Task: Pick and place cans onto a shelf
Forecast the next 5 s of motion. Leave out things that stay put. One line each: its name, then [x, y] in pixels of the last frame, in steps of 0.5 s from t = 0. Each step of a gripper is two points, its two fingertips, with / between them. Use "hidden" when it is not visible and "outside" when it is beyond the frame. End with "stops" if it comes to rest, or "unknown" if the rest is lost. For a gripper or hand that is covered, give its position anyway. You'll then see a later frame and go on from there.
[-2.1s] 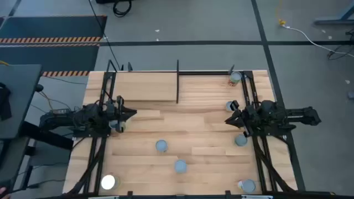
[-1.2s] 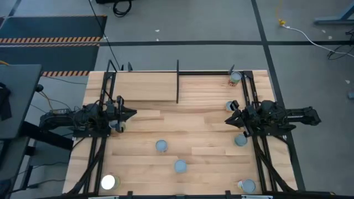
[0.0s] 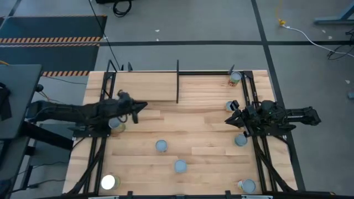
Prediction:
robot's left gripper: [148, 102]/[149, 103] [151, 115]/[152, 120] [157, 142]/[154, 157] [161, 136]/[158, 149] [160, 137]/[156, 151] [165, 139]/[160, 152] [167, 136]/[163, 150] [172, 132]/[160, 140] [182, 135]/[170, 141] [180, 136]/[170, 144] [178, 138]/[170, 148]

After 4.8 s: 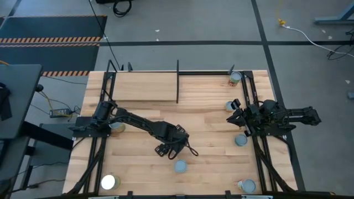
small can with red and white label: hidden hidden hidden hidden hidden hidden [139, 97] [144, 122] [151, 162] [149, 165] [148, 167]
robot's left gripper: [178, 139]/[170, 148] [178, 139]/[171, 147] [164, 119]/[160, 129] [150, 104]/[150, 115] [132, 87]/[136, 96] [131, 79]/[138, 80] [129, 88]/[138, 88] [139, 127]/[150, 130] [145, 161]/[155, 166] [142, 166]/[152, 174] [143, 160]/[153, 169]
robot's right gripper: [227, 120]/[226, 119] [227, 120]/[226, 119] [227, 120]/[226, 119] [227, 120]/[226, 119] [234, 116]/[233, 114] [254, 94]/[254, 92] [221, 92]/[221, 92] [206, 118]/[206, 118] [207, 127]/[207, 127] [207, 128]/[206, 127] [207, 129]/[206, 124]

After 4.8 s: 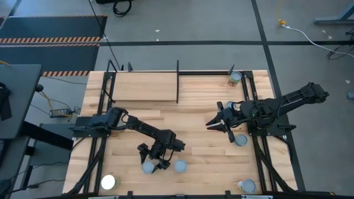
small can with red and white label: [148, 167] [148, 167] hidden hidden hidden hidden hidden hidden hidden hidden [143, 87]
robot's left gripper: [142, 164]/[152, 173] [142, 160]/[153, 169] [141, 163]/[154, 168] [143, 166]/[156, 169] [140, 167]/[153, 170] [142, 167]/[155, 170] [143, 164]/[156, 169] [146, 164]/[158, 169] [149, 159]/[159, 164] [145, 111]/[153, 118] [142, 81]/[146, 89]
robot's right gripper: [207, 128]/[206, 125] [205, 131]/[203, 125] [201, 137]/[199, 127] [200, 139]/[198, 126] [200, 138]/[198, 125] [200, 138]/[198, 125] [200, 138]/[198, 125] [200, 138]/[198, 125] [199, 135]/[198, 122] [201, 122]/[201, 109] [201, 105]/[205, 94]

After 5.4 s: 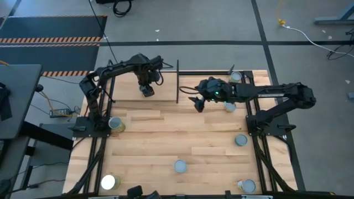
robot's left gripper: [145, 86]/[148, 94] [144, 84]/[146, 95] [146, 85]/[147, 94] [141, 86]/[142, 94] [141, 85]/[143, 93] [141, 84]/[142, 93] [140, 82]/[142, 92] [146, 92]/[149, 101] [162, 125]/[164, 135] [172, 154]/[176, 165] [169, 169]/[173, 183]
robot's right gripper: [188, 97]/[194, 88] [179, 98]/[185, 87] [179, 101]/[186, 91] [180, 102]/[186, 92] [180, 102]/[187, 92] [180, 102]/[187, 92] [180, 102]/[187, 92] [181, 107]/[185, 96] [203, 150]/[201, 136] [205, 181]/[204, 166] [201, 198]/[201, 181]

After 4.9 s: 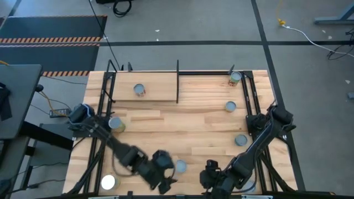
small can with yellow label: [180, 166] [180, 166] [180, 166] [180, 166] hidden hidden hidden [141, 71] [140, 74] [139, 76] [139, 78]
robot's left gripper: [173, 169]/[176, 182] [170, 169]/[169, 184] [176, 164]/[175, 181] [179, 159]/[179, 176] [185, 156]/[185, 172] [183, 148]/[185, 159] [158, 96]/[166, 104] [135, 68]/[145, 69] [136, 70]/[145, 71] [135, 74]/[145, 75] [135, 76]/[145, 77]
robot's right gripper: [202, 195]/[202, 179] [199, 193]/[200, 177] [192, 181]/[193, 166] [191, 177]/[191, 162] [193, 180]/[192, 165] [210, 168]/[208, 154] [209, 134]/[208, 118] [202, 116]/[205, 101] [198, 111]/[202, 98] [200, 111]/[205, 97] [200, 111]/[205, 98]

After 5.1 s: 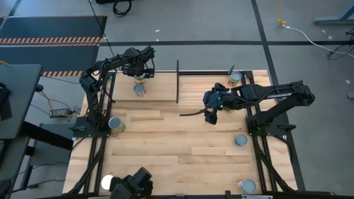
robot's left gripper: [135, 76]/[145, 78] [135, 76]/[146, 77] [132, 69]/[145, 71] [124, 57]/[138, 59] [130, 76]/[143, 76] [131, 79]/[143, 79] [135, 81]/[146, 81] [135, 81]/[147, 81] [135, 77]/[146, 77] stops
robot's right gripper: [200, 111]/[205, 98] [201, 112]/[204, 98] [202, 112]/[205, 97] [201, 109]/[205, 95] [201, 114]/[205, 100] [200, 114]/[205, 101] [198, 107]/[206, 97] [198, 107]/[206, 97] [198, 108]/[206, 98] [197, 106]/[206, 97] [194, 100]/[203, 92]

